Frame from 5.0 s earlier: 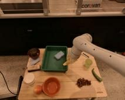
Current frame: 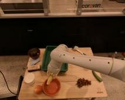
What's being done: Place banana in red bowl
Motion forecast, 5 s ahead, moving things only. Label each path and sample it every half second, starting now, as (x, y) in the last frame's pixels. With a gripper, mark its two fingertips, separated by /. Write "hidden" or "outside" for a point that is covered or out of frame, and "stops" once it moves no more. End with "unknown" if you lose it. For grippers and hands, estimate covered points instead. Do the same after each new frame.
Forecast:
peeled yellow banana: (50, 79) (50, 80) (50, 81) (50, 81) (49, 82) (49, 83) (49, 83) (48, 83) (48, 83) (49, 85) (51, 87)
robot's right gripper: (51, 76)/(49, 76) (50, 77)/(49, 77) (49, 78)/(47, 78) (49, 79)/(47, 79) (49, 80)/(47, 79) (49, 80)/(47, 80) (48, 80)/(46, 80) (48, 81)/(45, 80) (53, 82)/(41, 80) (56, 82)/(41, 80) (57, 82)/(42, 80)

